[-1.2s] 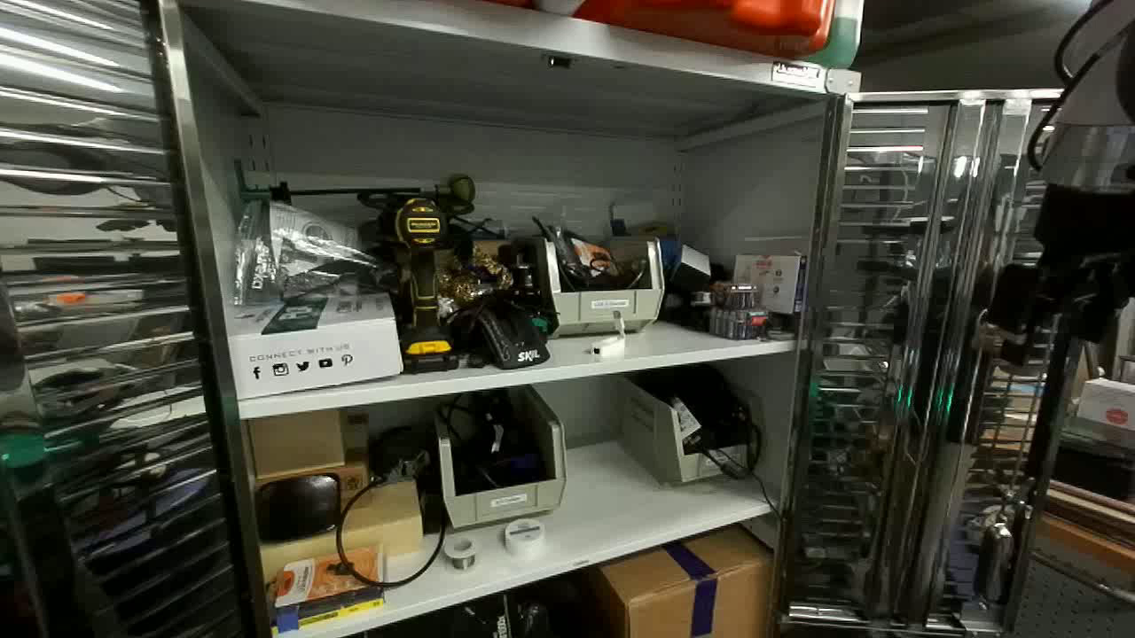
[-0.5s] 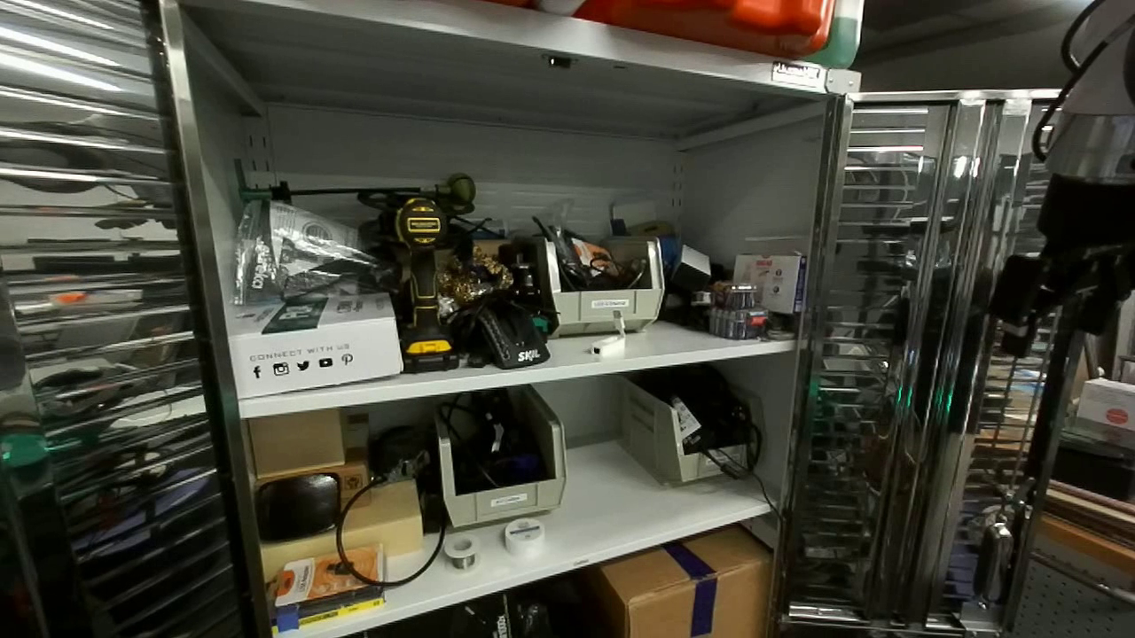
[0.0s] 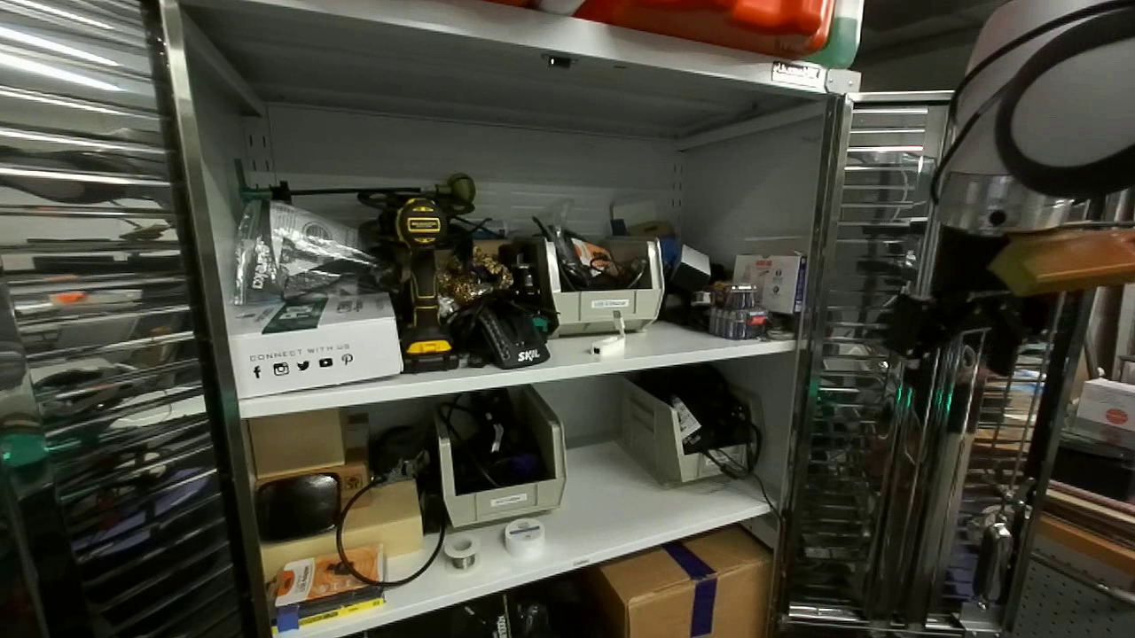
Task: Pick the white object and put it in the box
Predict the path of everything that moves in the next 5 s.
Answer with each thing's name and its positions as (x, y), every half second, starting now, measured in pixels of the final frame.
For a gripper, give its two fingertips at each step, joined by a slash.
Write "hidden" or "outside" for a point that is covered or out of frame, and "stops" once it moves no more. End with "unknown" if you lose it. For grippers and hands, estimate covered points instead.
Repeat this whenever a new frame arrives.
gripper: (996, 371)/(918, 385) (845, 341)/(775, 347) (746, 316)/(682, 310) (694, 314)/(634, 307) (695, 320)/(635, 311) (667, 335)/(611, 321) (648, 329)/(592, 322) (643, 337)/(590, 334) (628, 350)/(589, 350) (620, 346)/(602, 347) (617, 344)/(599, 346)

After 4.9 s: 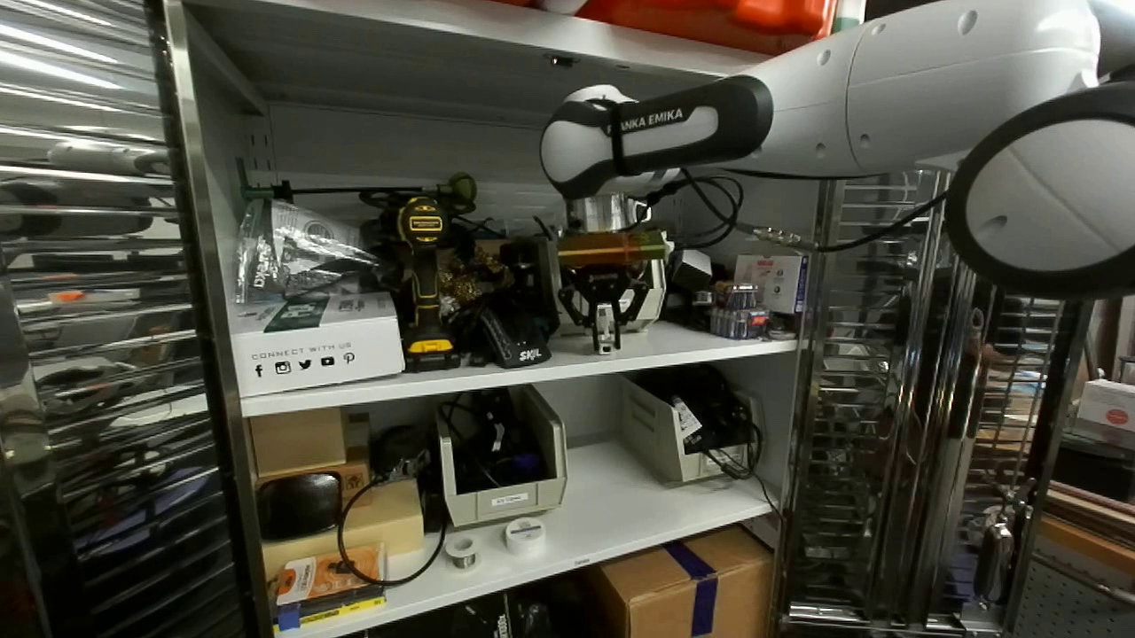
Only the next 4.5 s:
small white plastic object: (605, 333) (592, 314) (594, 292) (624, 272) (624, 256) (605, 253) (598, 271) (600, 280) stops
gripper: (619, 347)/(601, 348) (605, 331)/(587, 333) (605, 304)/(587, 305) (638, 280)/(620, 281) (638, 255)/(621, 255) (616, 255)/(599, 253) (613, 259)/(570, 252) (607, 253)/(559, 247) (612, 239)/(558, 239) (666, 257)/(603, 263)

